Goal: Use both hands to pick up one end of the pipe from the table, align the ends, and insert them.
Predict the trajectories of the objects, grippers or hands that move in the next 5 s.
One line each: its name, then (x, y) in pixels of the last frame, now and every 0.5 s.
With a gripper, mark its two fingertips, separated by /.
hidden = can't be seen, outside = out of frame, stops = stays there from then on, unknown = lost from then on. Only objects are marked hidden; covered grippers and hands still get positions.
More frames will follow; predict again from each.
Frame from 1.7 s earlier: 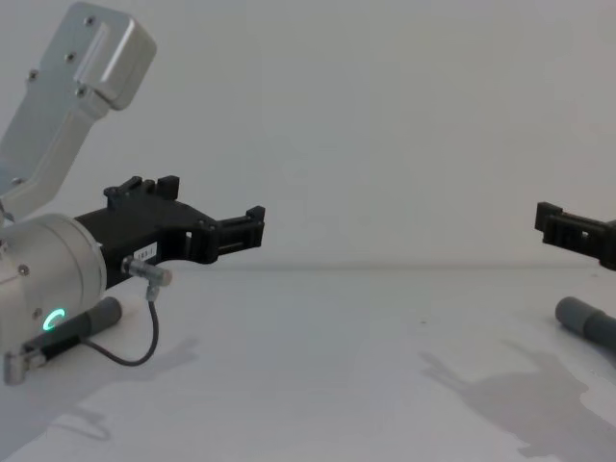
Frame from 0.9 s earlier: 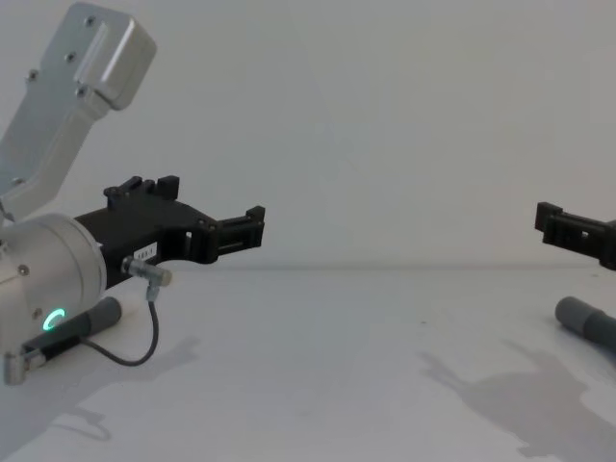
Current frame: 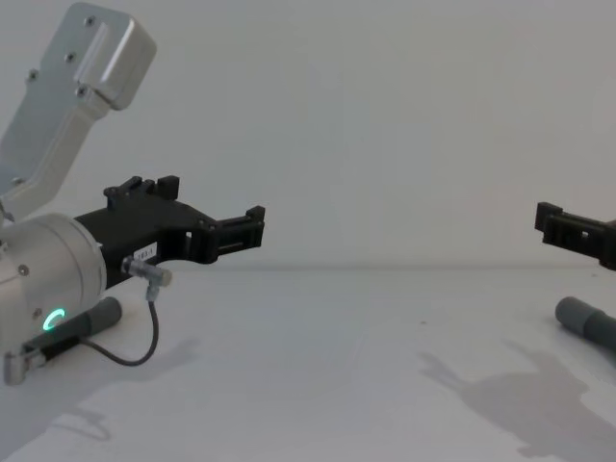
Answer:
robot's left gripper: (176, 184)/(257, 216) (176, 184)/(257, 216) (176, 184)/(257, 216) (172, 185)/(251, 216) (151, 182)/(229, 206) (111, 193)/(190, 209) (73, 202)/(150, 219) (42, 210)/(117, 229) (33, 239)/(105, 255) (42, 272)/(111, 289) (46, 292)/(114, 308)

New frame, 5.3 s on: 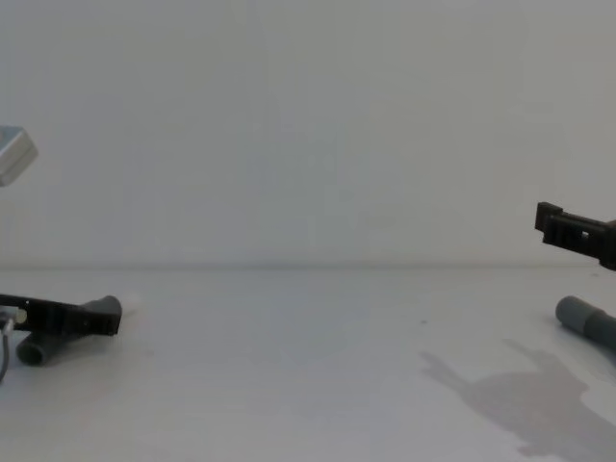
gray hose with white connector: (75, 325) (72, 325) (73, 325) (73, 325) (73, 325) (74, 321) (97, 265) (128, 227) (152, 227) (175, 226) (196, 224)
robot's left gripper: (46, 309)/(113, 323) (48, 316)/(115, 329) (59, 319)/(108, 329) (71, 322)/(94, 327) (71, 322)/(94, 327) (71, 316)/(93, 321) (95, 258)/(116, 262) (128, 222)/(146, 226) (159, 219)/(173, 226) (180, 220)/(193, 228) (204, 218)/(216, 227)

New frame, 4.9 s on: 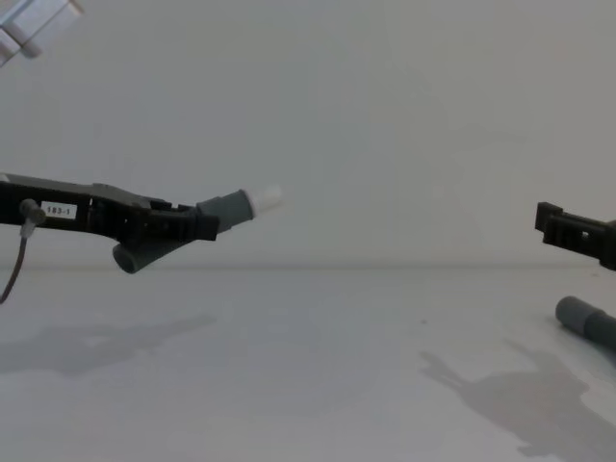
gray hose with white connector: (193, 224) (205, 224) stops
robot's left gripper: (200, 219)/(213, 227) (211, 219)/(223, 227) stops
robot's right gripper: (539, 212)/outside (539, 211)/outside (548, 246)/outside (559, 295)/outside (578, 287)/outside (586, 297)/outside (579, 308)/outside (570, 319)/outside (568, 325)/outside (572, 331)/outside (574, 333)/outside

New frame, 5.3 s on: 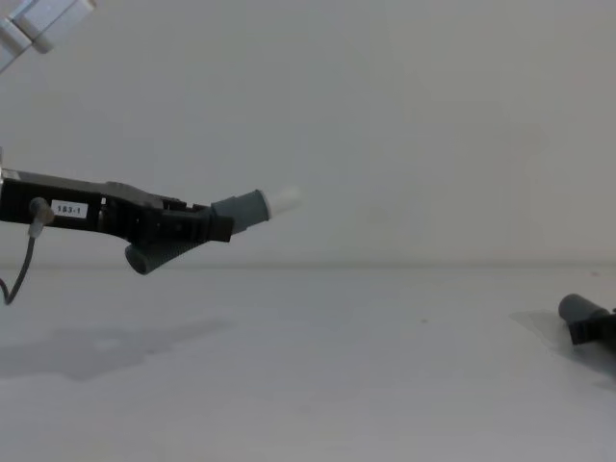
gray hose with socket end: (605, 328) (605, 328) (606, 322) (607, 316) (608, 310) (596, 264) (576, 235) (547, 240) (518, 245) (495, 234) (475, 218)
robot's right gripper: (573, 332)/outside (582, 330)/outside (598, 327)/outside (599, 327)/outside (594, 310)/(612, 307) (582, 258)/(599, 251) (554, 232)/(566, 221) (515, 245)/(524, 231) (484, 253)/(489, 237) (459, 247)/(462, 230) (438, 224)/(441, 207)

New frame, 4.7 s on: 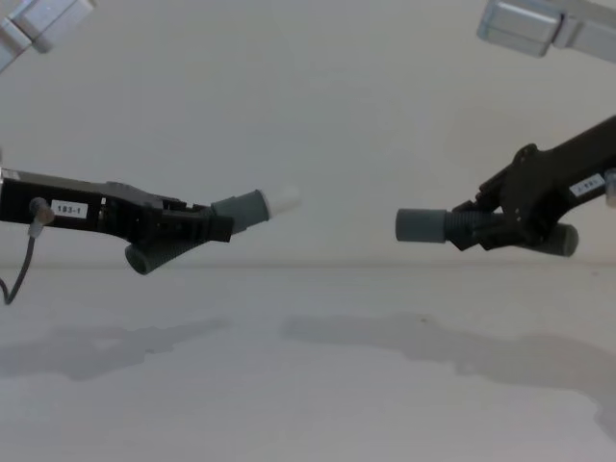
gray hose with socket end: (487, 229) (467, 211) (447, 208) (428, 202) (411, 199) (401, 196) (393, 194) (389, 191) (387, 190) (389, 194) (389, 200)
robot's right gripper: (451, 238)/(454, 221) (430, 220)/(432, 203) (412, 220)/(413, 202) (393, 211)/(394, 194) (375, 212)/(375, 195) (365, 208)/(365, 190) (360, 205)/(359, 188) (355, 204)/(354, 187) (354, 201)/(353, 183) (357, 211)/(355, 193) (357, 215)/(354, 198)

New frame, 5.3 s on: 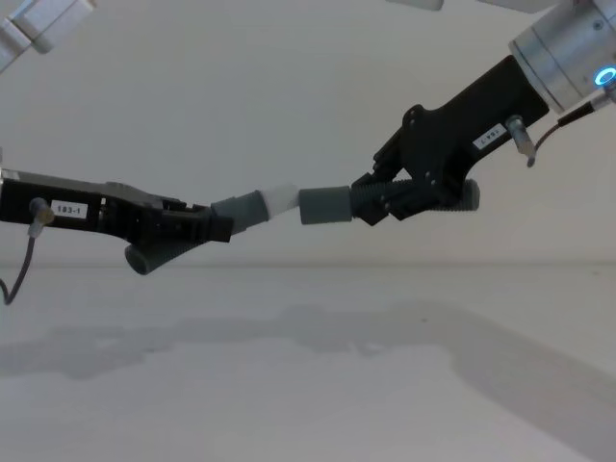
gray hose with socket end: (389, 198) (390, 197) (394, 197) (394, 192) (391, 185) (390, 182) (391, 181) (385, 181) stops
robot's right gripper: (357, 214)/(354, 196) (359, 213)/(355, 195) (364, 212)/(361, 195) (364, 207)/(361, 189) (360, 200)/(356, 183) (360, 198)/(356, 181) (360, 198)/(356, 181) (354, 199)/(351, 181) (349, 197)/(345, 180) (351, 195)/(346, 177) (357, 196)/(352, 178)

